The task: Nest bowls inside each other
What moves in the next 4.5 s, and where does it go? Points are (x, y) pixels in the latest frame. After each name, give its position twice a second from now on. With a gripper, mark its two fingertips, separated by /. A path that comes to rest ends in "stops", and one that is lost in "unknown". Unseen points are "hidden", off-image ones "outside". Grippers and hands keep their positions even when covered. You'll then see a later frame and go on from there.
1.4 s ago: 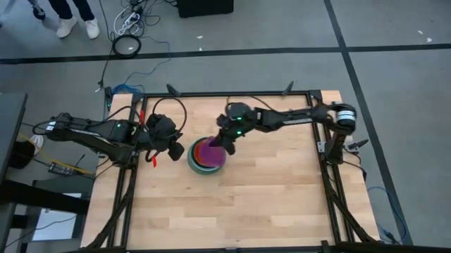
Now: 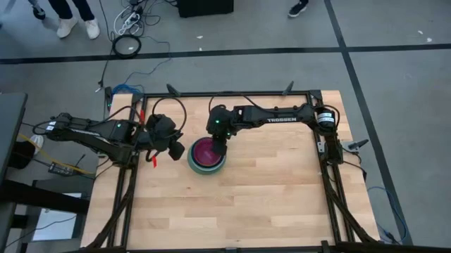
robot's left gripper: (181, 132)/(183, 134) (179, 107)/(180, 110) (128, 98)/(129, 101) (149, 119)/(149, 122) (171, 134)/(171, 136) (167, 126)/(169, 128) stops
robot's right gripper: (211, 143)/(213, 138) (231, 142)/(229, 134) (339, 133)/(333, 122) (309, 150)/(305, 142) (288, 158)/(285, 151) (279, 150)/(278, 143) stops

